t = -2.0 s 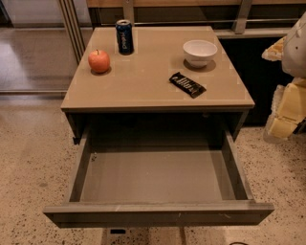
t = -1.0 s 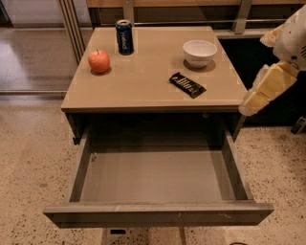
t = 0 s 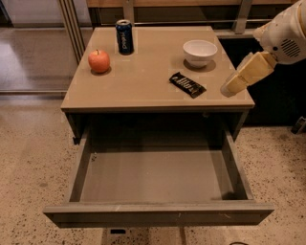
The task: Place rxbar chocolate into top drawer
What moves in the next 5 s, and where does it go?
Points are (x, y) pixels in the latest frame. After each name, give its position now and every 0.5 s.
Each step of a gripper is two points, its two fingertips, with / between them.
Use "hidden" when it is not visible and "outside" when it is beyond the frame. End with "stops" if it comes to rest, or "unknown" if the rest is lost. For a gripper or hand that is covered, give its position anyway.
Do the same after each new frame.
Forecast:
robot gripper: (224, 93)/(254, 33) (210, 88)/(242, 41) (190, 77)/(218, 46) (185, 74)/(208, 51) (180, 76)/(209, 49) (176, 81)/(210, 52) (170, 84)/(199, 66) (169, 84)/(197, 68) (171, 84)/(197, 69) (172, 88)/(195, 72) (173, 91)/(194, 74)

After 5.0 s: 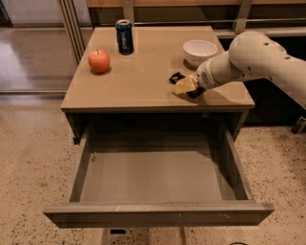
black rxbar chocolate bar: (187, 85) (187, 85) (186, 84) (187, 85) (191, 88) (194, 92) (192, 98) (192, 113) (190, 139) (186, 153) (183, 160)
robot gripper: (173, 91)/(194, 74) (175, 89)/(192, 75) (176, 87)/(189, 76) (179, 87)/(188, 77) (184, 91)/(191, 79) (188, 96)/(192, 82) (186, 103)/(190, 87) (187, 119)/(190, 102) (187, 145)/(189, 128) (183, 158)/(183, 144) (180, 165)/(180, 150)

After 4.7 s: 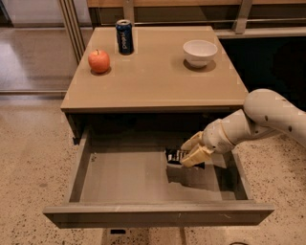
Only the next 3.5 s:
black rxbar chocolate bar: (185, 158) (183, 161) (179, 164) (176, 167) (175, 168) (175, 168) (174, 167) (174, 165)
robot gripper: (182, 163)/(182, 149) (179, 166)/(180, 151) (175, 169)/(176, 154) (172, 172)/(174, 156) (171, 173)/(173, 156) (171, 174)/(173, 157) (171, 174)/(173, 155) (175, 181)/(176, 144)

